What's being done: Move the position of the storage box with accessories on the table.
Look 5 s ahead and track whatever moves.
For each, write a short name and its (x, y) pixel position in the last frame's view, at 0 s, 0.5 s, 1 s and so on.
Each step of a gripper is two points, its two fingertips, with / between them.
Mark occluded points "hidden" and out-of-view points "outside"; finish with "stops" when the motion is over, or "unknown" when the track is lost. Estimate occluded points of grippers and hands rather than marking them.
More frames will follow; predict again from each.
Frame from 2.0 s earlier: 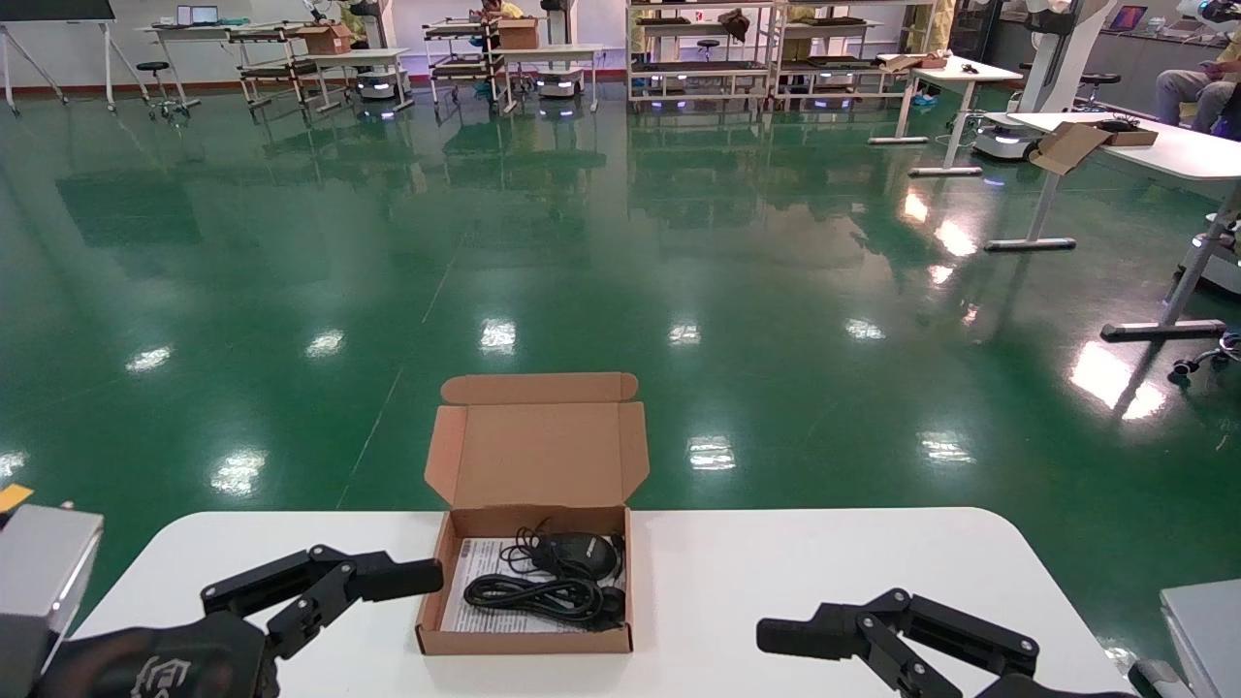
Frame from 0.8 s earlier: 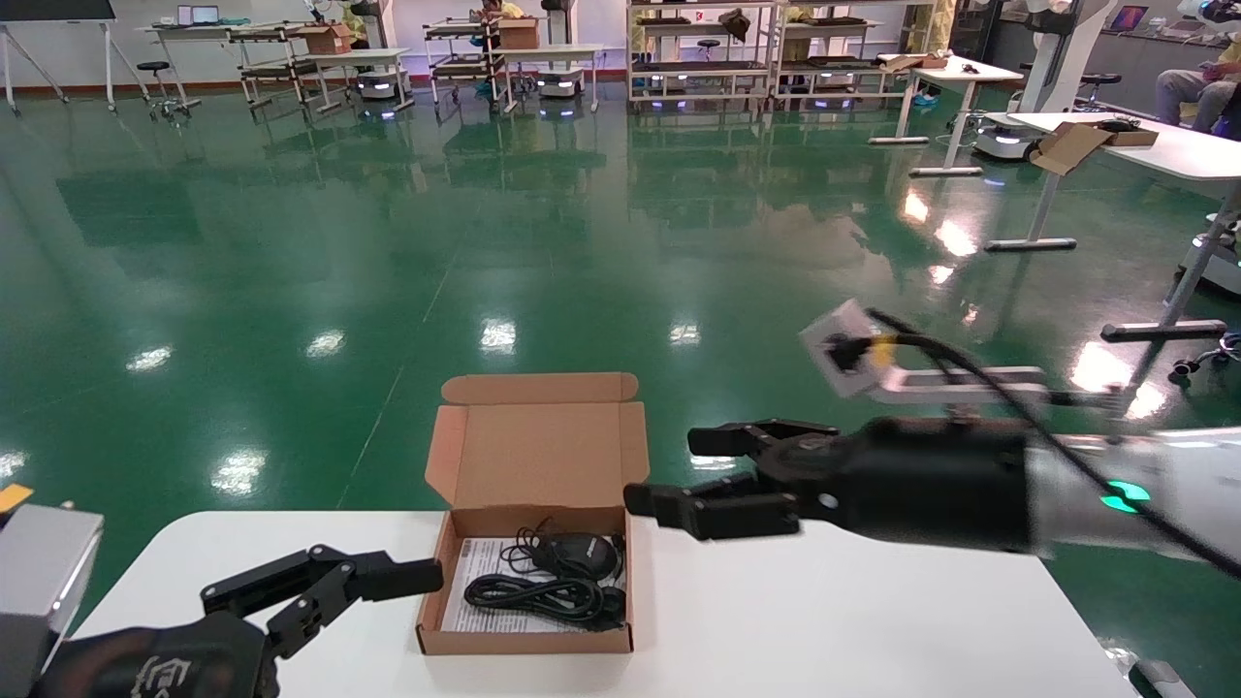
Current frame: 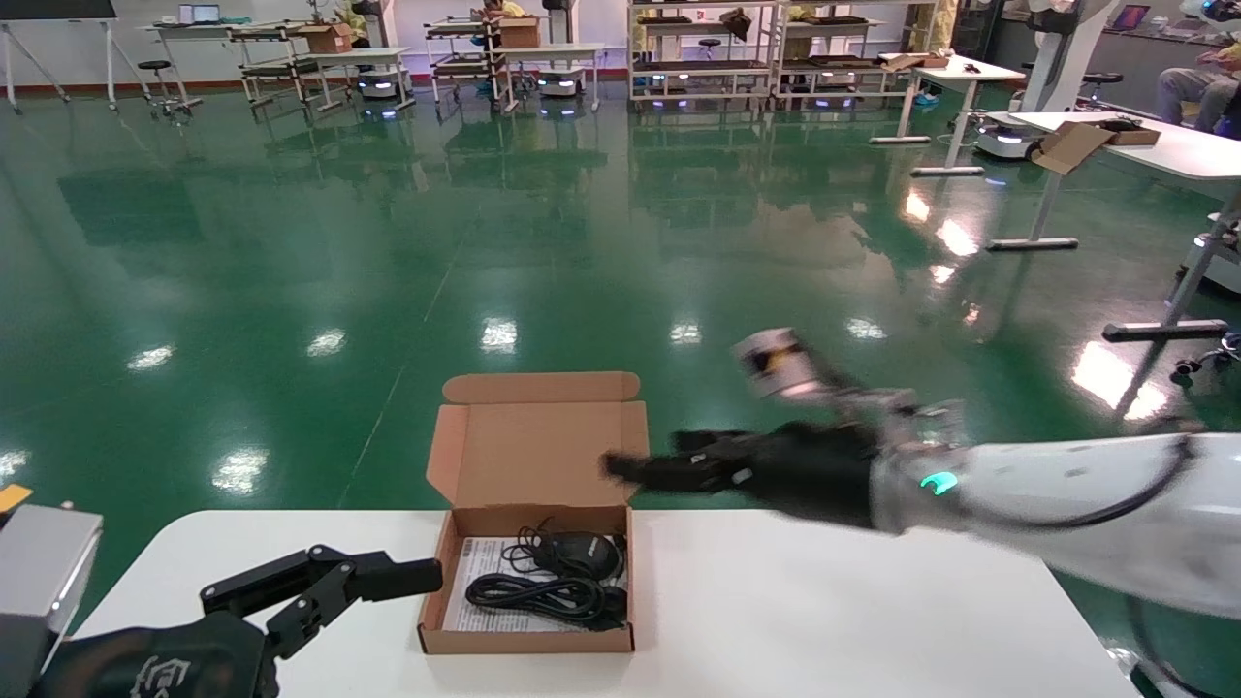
open cardboard box with accessories: (531, 520) (531, 520) (531, 520) (531, 520) (531, 520) (531, 520) (531, 520) (531, 520) (531, 520) (526, 529) (558, 499)
robot's right gripper: (654, 459)/(707, 447) (674, 429)/(730, 444) (641, 497)/(700, 507) (619, 557)/(679, 566) (611, 583)/(671, 592) (604, 595)/(664, 603) (607, 596)/(663, 604) (617, 601)/(653, 607) (622, 608)/(636, 611) (642, 620)/(647, 620) (668, 578)/(671, 578)

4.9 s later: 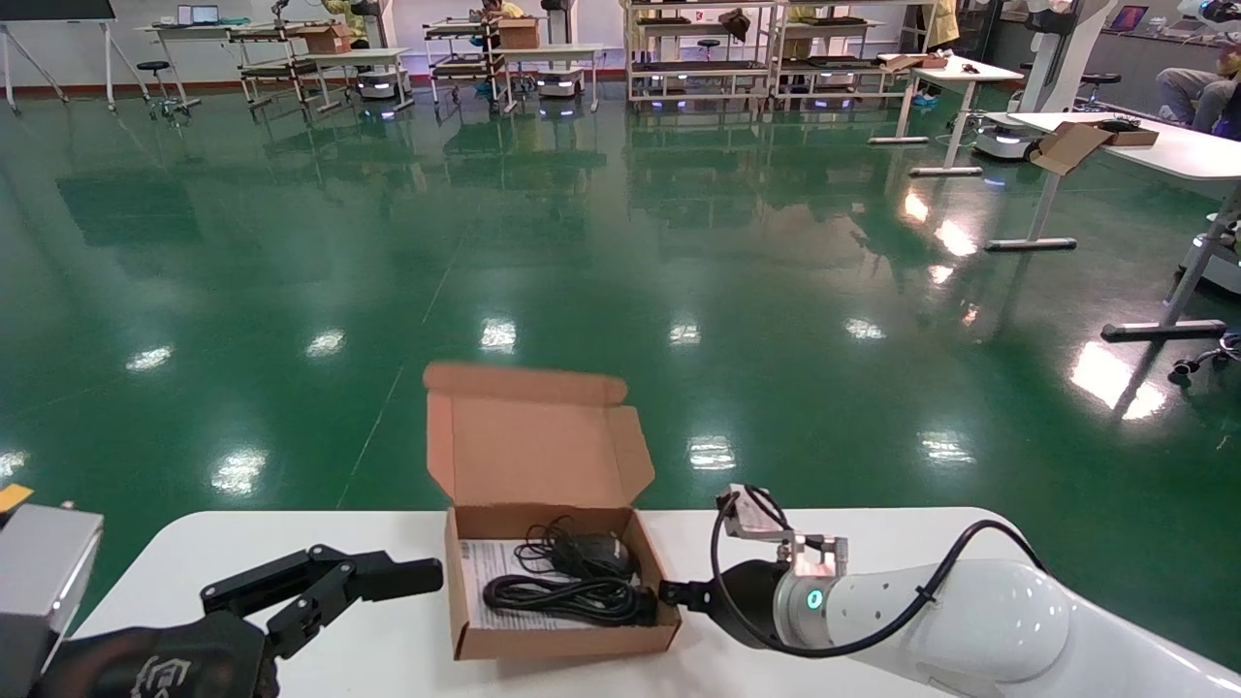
open cardboard box with accessories: (549, 518) (597, 425) (762, 399) (903, 393) (947, 468) (946, 498) (946, 514) (938, 517) stops
robot's right gripper: (663, 592)/(666, 592) (721, 496)/(724, 496) (881, 434)/(884, 434) (1028, 456)/(1032, 456) (1081, 528)/(1085, 529) (1076, 576)/(1080, 576) (1082, 591)/(1086, 590) (1068, 586)/(1075, 585) (1049, 558)/(1075, 555) (988, 501)/(1039, 504) (914, 406)/(950, 441)

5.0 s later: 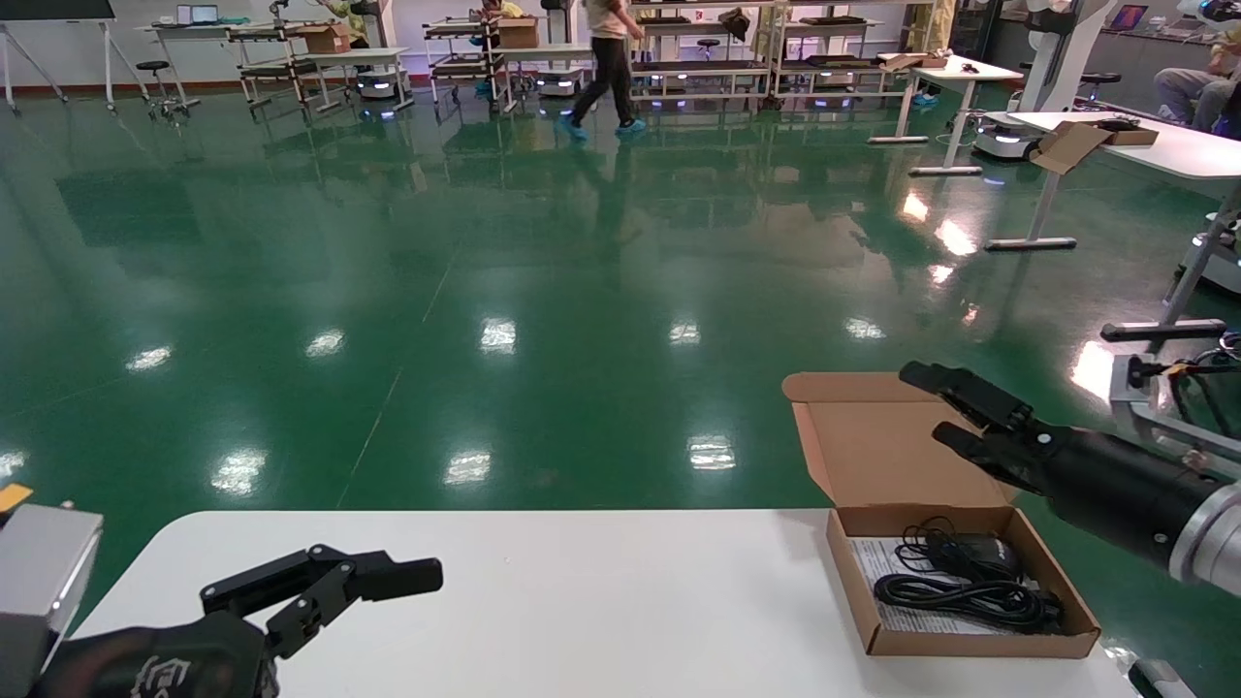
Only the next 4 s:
robot's right gripper: (914, 406)/(950, 441) (897, 395)/(928, 434) (838, 416)/(867, 438) (796, 470)/(823, 456) (776, 616)/(794, 526) outside/(780, 686) outside outside outside/(780, 696)

